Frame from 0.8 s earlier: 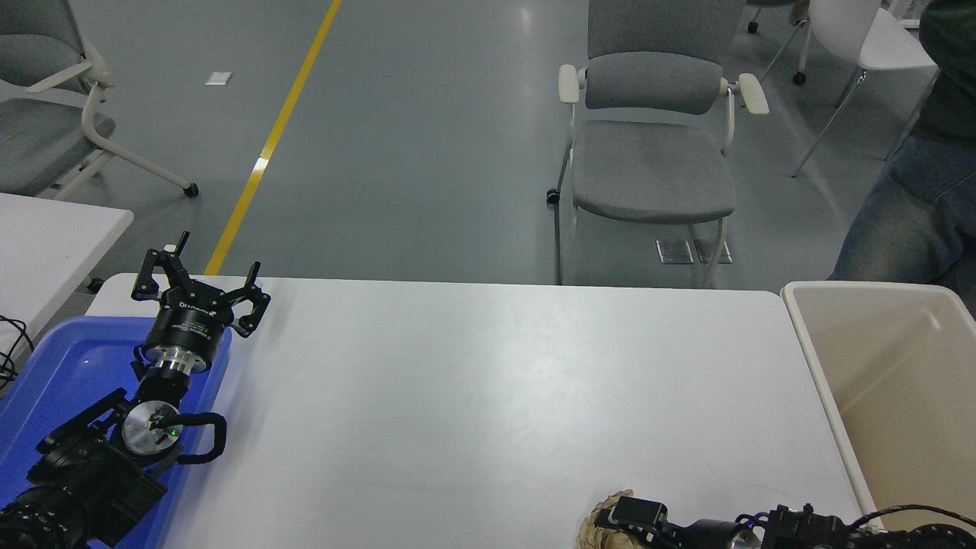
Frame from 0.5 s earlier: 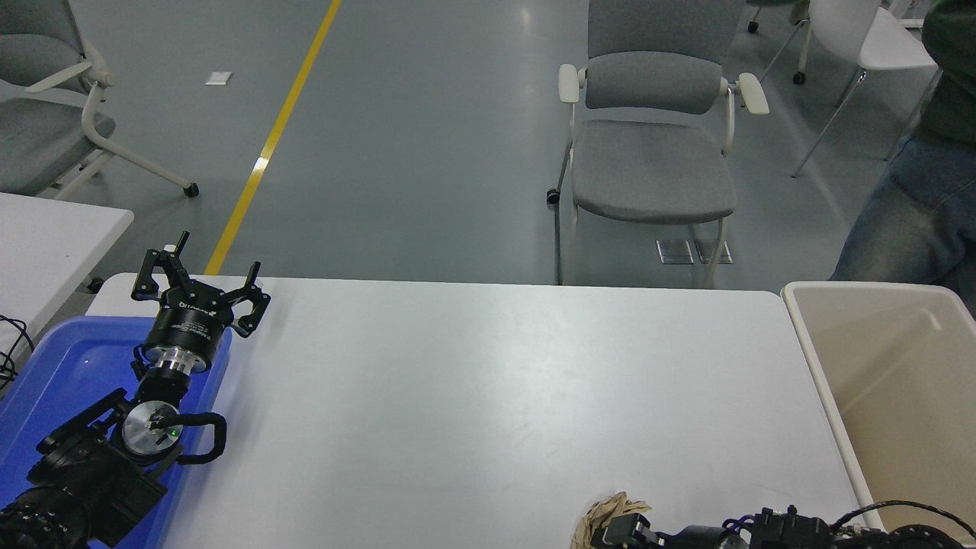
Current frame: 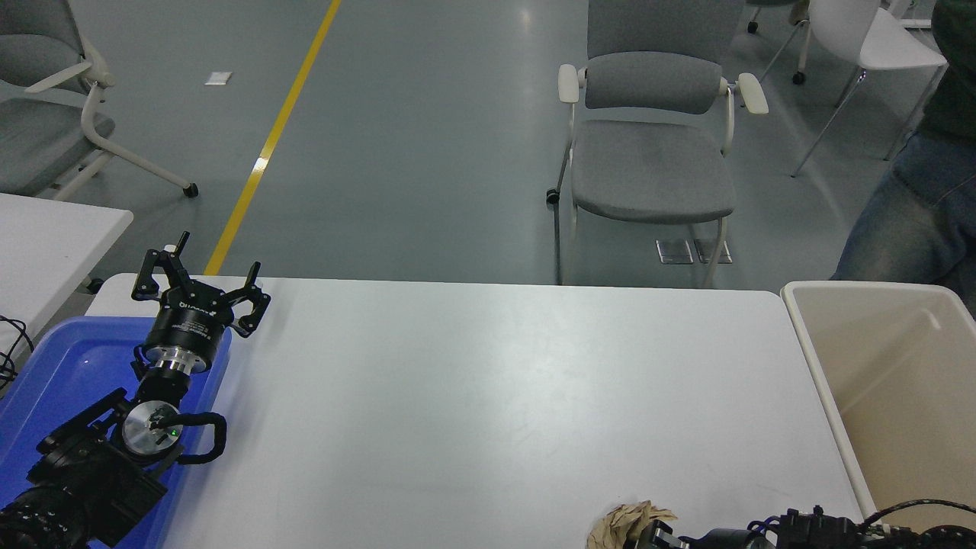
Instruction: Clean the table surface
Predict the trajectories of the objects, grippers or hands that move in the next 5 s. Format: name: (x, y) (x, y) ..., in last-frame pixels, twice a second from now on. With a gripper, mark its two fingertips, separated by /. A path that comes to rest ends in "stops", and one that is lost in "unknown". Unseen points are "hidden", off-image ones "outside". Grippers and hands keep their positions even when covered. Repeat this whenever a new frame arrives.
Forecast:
crumpled brown paper: (630, 532) (678, 520) (775, 450) (844, 398) (863, 384) (866, 356) (888, 313) (931, 294) (968, 325) (971, 341) (968, 337)
right gripper: (637, 535)/(642, 547) (677, 528)/(683, 541) (775, 458)/(782, 475) (844, 410)/(854, 428) (863, 396)/(875, 415) (864, 368)/(876, 387) (881, 327)/(892, 341) (923, 306)/(933, 318) (970, 320)/(974, 334) outside (965, 320)/(974, 329)

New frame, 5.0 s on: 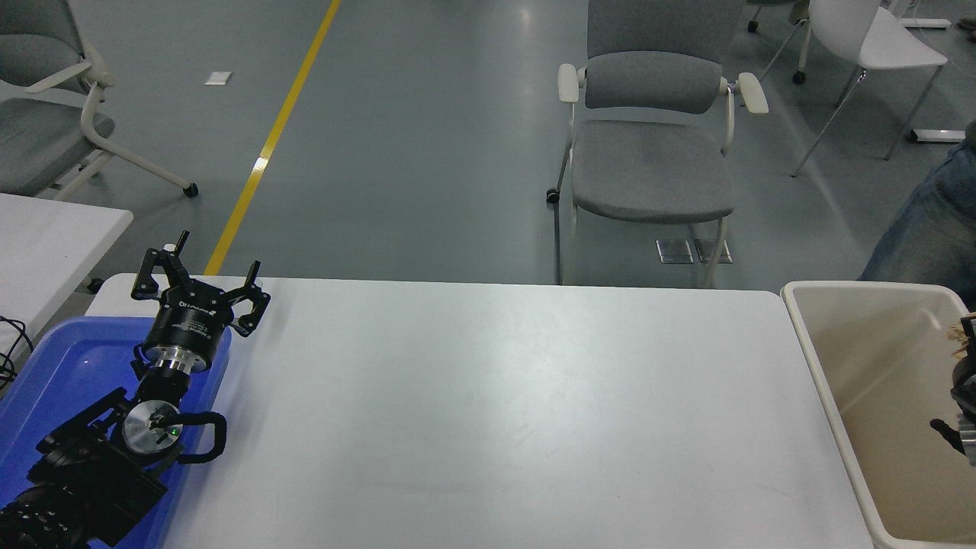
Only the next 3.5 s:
right gripper: (965, 320)/(974, 329) (956, 297)/(974, 306) (942, 294)/(970, 300) (931, 272)/(955, 272) (856, 225)/(834, 290) (748, 197)/(722, 260) (681, 213)/(652, 272) (653, 238)/(604, 287)

